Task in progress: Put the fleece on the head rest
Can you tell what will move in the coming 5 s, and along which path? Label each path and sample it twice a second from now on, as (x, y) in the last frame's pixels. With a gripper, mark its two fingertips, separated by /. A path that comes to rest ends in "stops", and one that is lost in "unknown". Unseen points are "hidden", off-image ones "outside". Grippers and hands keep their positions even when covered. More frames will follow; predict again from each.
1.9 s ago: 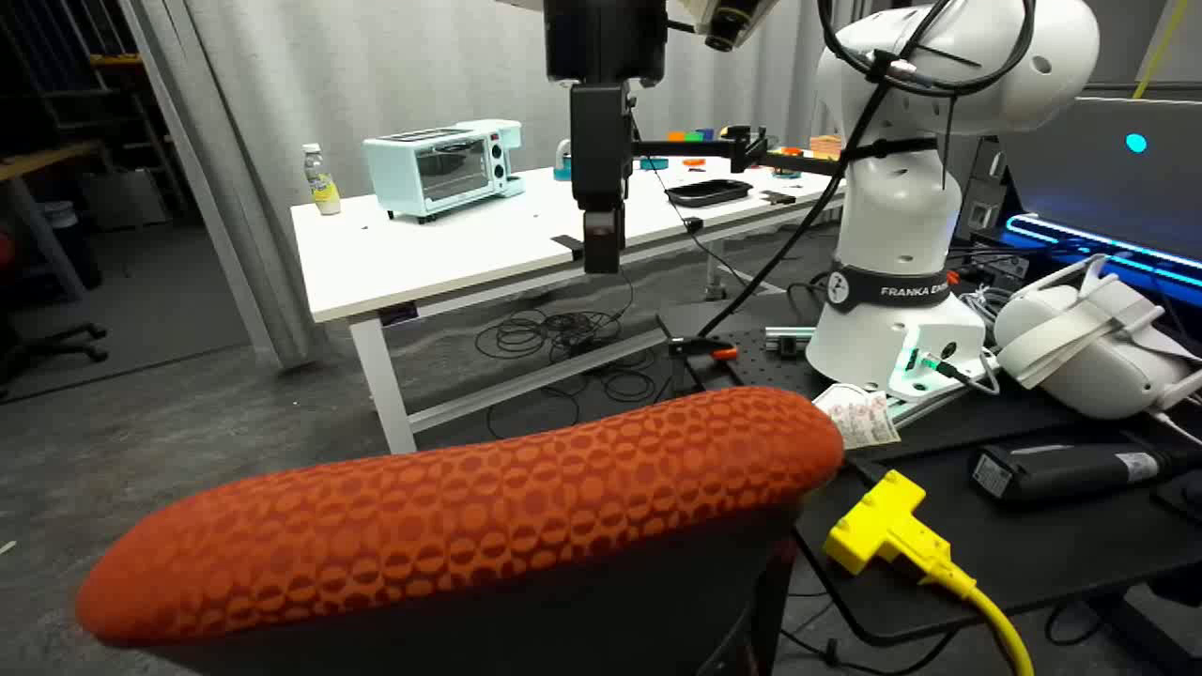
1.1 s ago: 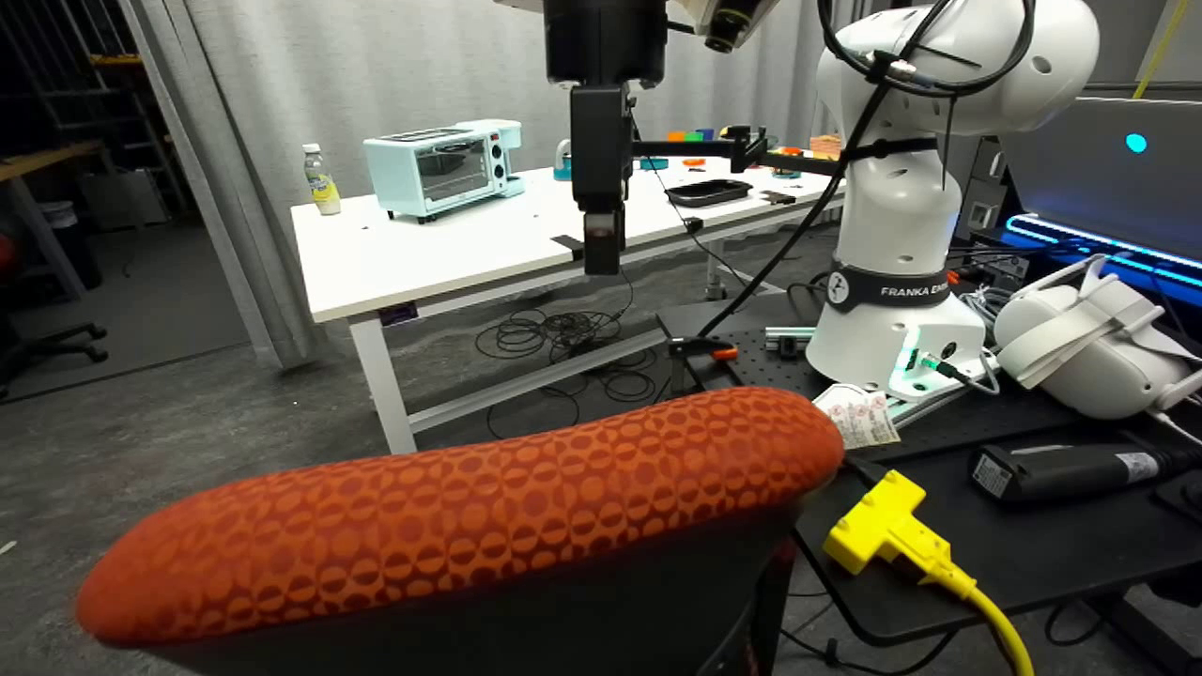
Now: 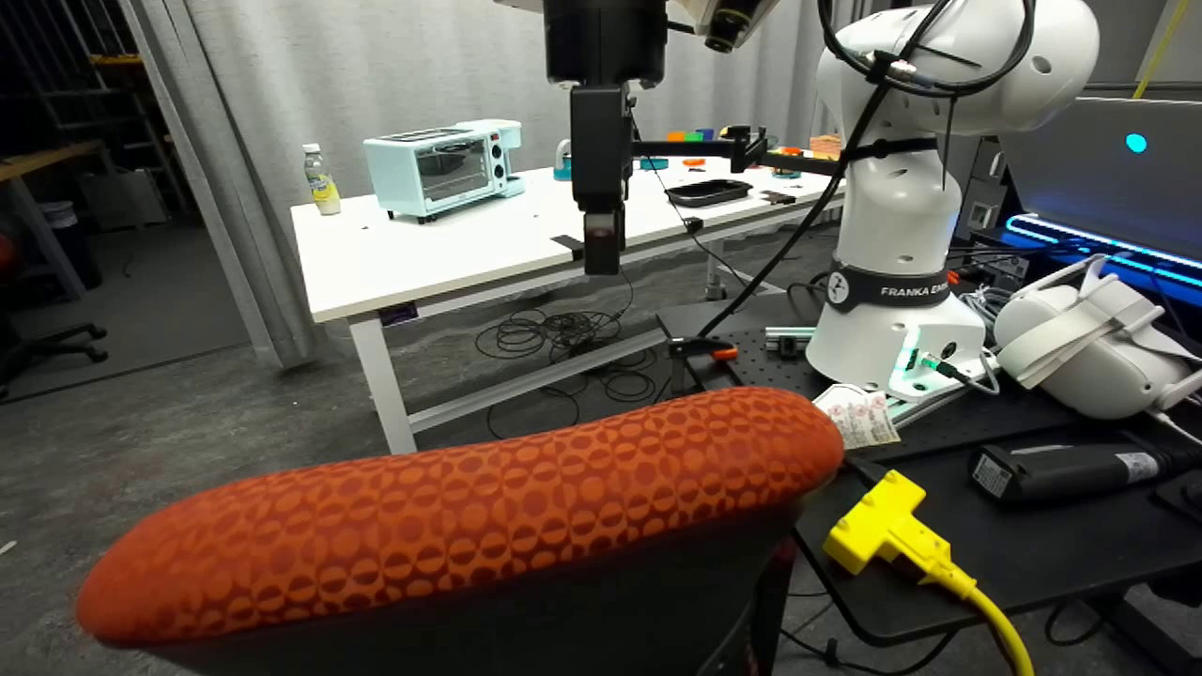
gripper: (610, 250)/(602, 273) (606, 249)/(596, 272) (587, 256)/(581, 285) (579, 278)/(581, 311) (559, 292)/(565, 326) (510, 370)/(521, 407) (466, 434)/(480, 479) (455, 464)/(472, 511) (451, 495)/(460, 527) (435, 492)/(436, 498) (361, 426)/(360, 432)

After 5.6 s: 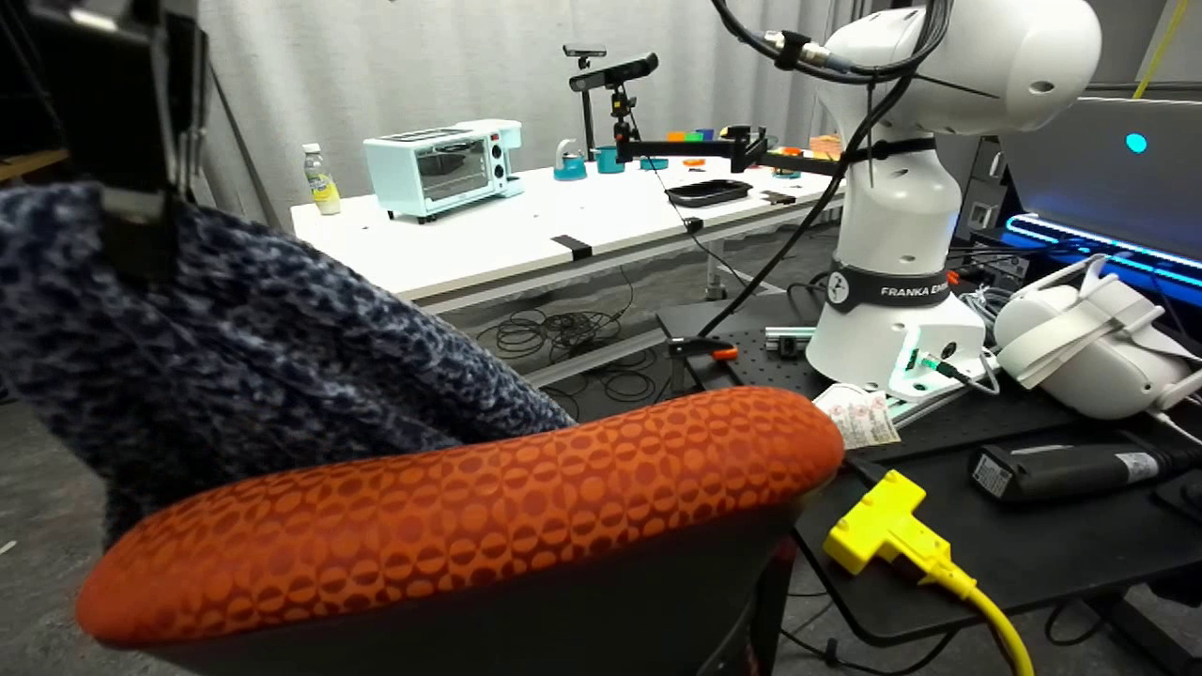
dark blue speckled fleece: (263, 385) (256, 348) (250, 311) (242, 287) (256, 335) (370, 445) (445, 493) (454, 495) stops
gripper: (149, 271)/(144, 275) outside outside outside (278, 57)/(270, 47) (637, 362)/(645, 367) (714, 434)/(754, 464) (691, 409)/(786, 477) (679, 381)/(783, 448) (635, 279)/(748, 326) (467, 171)/(514, 194)

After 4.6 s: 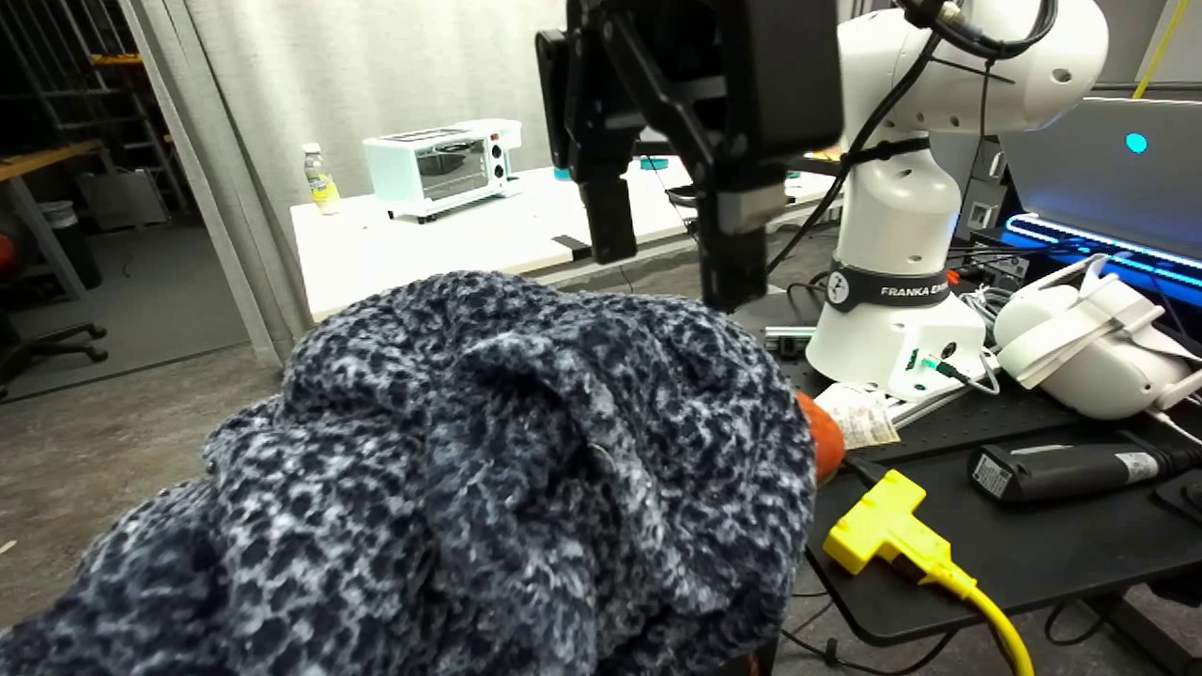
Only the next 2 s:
gripper: (614, 259)/(723, 302) (434, 134)/(464, 143) (385, 31)/outside (403, 25)/outside (404, 28)/outside

